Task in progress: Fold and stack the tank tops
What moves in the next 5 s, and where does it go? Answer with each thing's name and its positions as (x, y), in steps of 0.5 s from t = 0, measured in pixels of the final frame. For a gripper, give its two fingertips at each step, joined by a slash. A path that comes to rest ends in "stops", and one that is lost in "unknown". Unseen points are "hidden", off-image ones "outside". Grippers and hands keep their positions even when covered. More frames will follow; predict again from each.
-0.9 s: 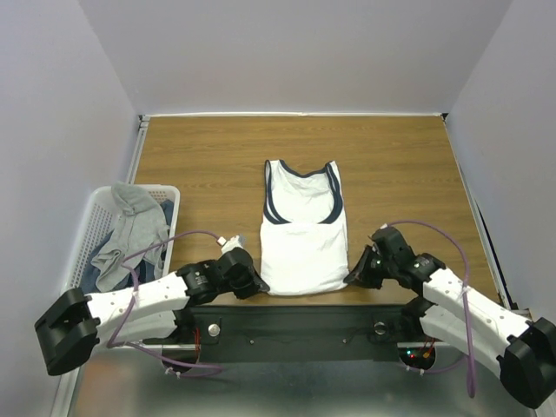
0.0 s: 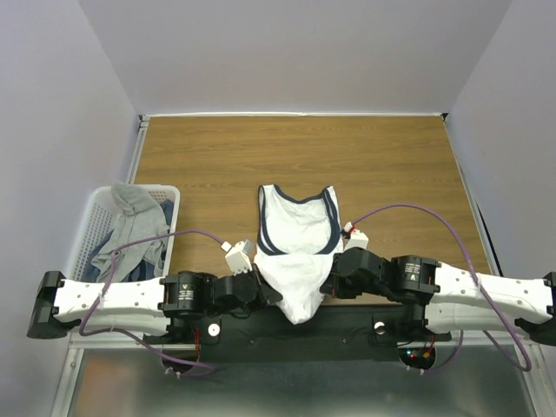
white tank top with navy trim and printed logo: (298, 246) (297, 228) (298, 225) (295, 219) (293, 211) (297, 208) (305, 205) (313, 207) (324, 215) (326, 214) (329, 212)
robot's left gripper: (280, 296)/(280, 296) (268, 245)/(268, 245) (261, 203)/(261, 203) (262, 189)/(262, 189) (251, 172)/(268, 160) (273, 181)/(276, 180) (267, 201)/(269, 200) (254, 201)/(264, 194) (268, 220)/(280, 213) (282, 214)/(295, 207) (282, 199)/(294, 192)
robot's right gripper: (321, 288)/(321, 288) (320, 237)/(320, 237) (326, 204)/(326, 204) (326, 185)/(326, 185) (314, 167)/(332, 173) (308, 180)/(319, 182) (328, 174)/(339, 177) (342, 202)/(354, 208) (342, 194)/(362, 204) (363, 203)/(387, 216) (358, 214)/(382, 228)

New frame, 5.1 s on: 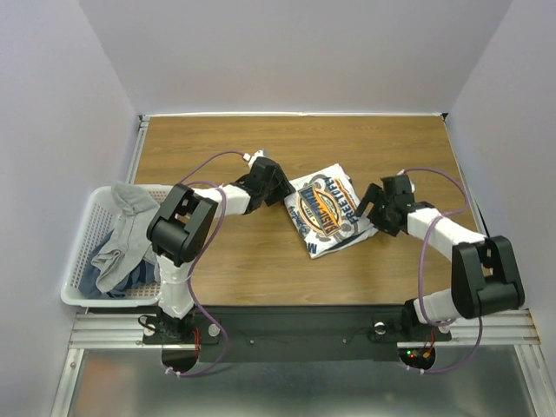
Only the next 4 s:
white tank top with navy trim and printed logo: (329, 211) (332, 208) (339, 194) (369, 166) (402, 143) (412, 141) stops
robot's left gripper: (283, 197)/(296, 190) (292, 185)/(304, 180) (280, 171)/(295, 165) (250, 167)/(268, 163) (229, 183)/(250, 182) (229, 188)/(249, 187) (228, 187)/(249, 187) (219, 189)/(240, 188) (216, 196)/(237, 195)
robot's right gripper: (356, 213)/(379, 227) (344, 195)/(365, 204) (355, 190)/(355, 190) (392, 152)/(392, 152) (425, 140)/(425, 140) (429, 137)/(436, 138) (428, 137)/(453, 145) (383, 132)/(410, 144) (326, 203)/(354, 206)

